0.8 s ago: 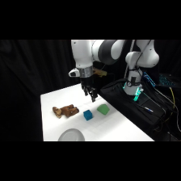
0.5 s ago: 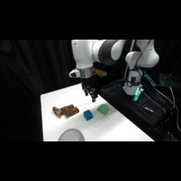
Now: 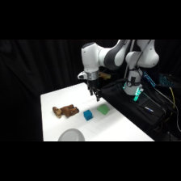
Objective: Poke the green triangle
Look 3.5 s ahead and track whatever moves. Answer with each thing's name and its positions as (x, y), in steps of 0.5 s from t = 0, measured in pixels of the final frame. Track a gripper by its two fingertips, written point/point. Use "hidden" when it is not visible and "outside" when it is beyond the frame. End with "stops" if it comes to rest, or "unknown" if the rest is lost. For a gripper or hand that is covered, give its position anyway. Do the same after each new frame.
black robot gripper: (92, 95)/(98, 101) (95, 98)/(99, 102) (99, 101)/(101, 102) (100, 106)/(101, 106) (99, 107)/(101, 108) (100, 103)/(101, 104) (100, 96)/(102, 98) (99, 86)/(105, 91)

